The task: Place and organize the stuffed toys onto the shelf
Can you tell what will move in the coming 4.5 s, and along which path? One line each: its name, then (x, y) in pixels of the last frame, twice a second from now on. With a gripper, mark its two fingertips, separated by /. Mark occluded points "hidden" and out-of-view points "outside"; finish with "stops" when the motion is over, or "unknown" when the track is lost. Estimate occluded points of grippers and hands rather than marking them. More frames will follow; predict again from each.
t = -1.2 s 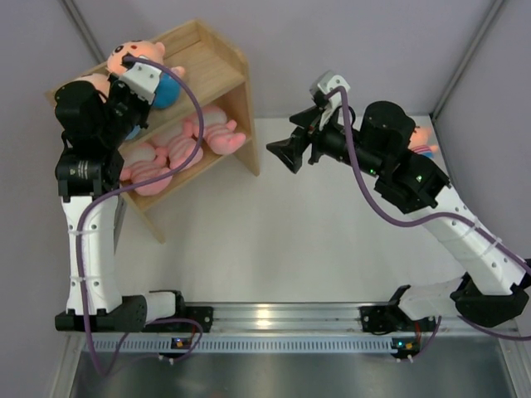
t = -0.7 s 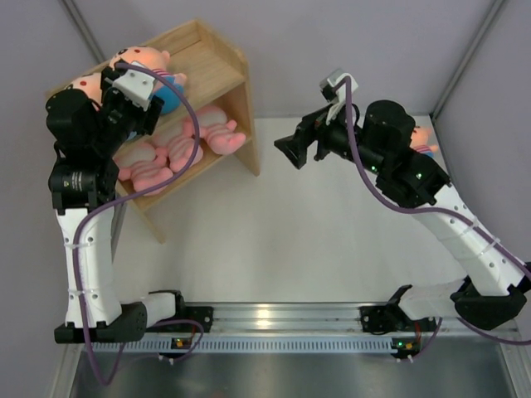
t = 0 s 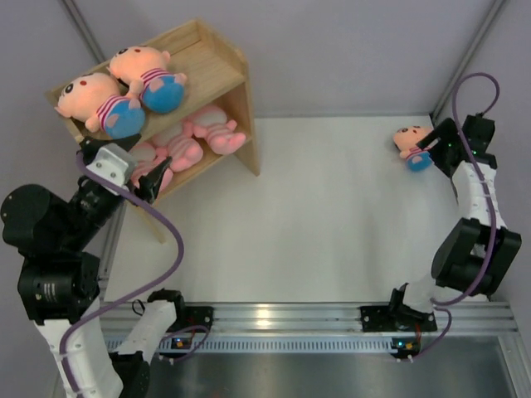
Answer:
boy doll with blue shorts: (416, 147) (416, 147) (414, 133) (380, 62) (265, 41) (208, 44) (196, 47) (192, 51) stops
robot's left gripper: (141, 134)/(170, 155) (173, 185)/(192, 203) (172, 190)/(191, 207) (162, 216)/(181, 232) (155, 214)/(177, 231) (153, 216)/(175, 234) (151, 217)/(174, 235) (150, 218)/(173, 236) (156, 233)/(178, 249) (151, 241)/(175, 252)
robot's right gripper: (417, 144)/(434, 162) (418, 157)/(428, 174) (427, 161)/(427, 161) (389, 71)/(389, 72) (256, 58)/(257, 58) (226, 63)/(227, 64) (206, 69)/(215, 77) (199, 69)/(221, 82) (309, 143)/(342, 145) (348, 200)/(380, 198)

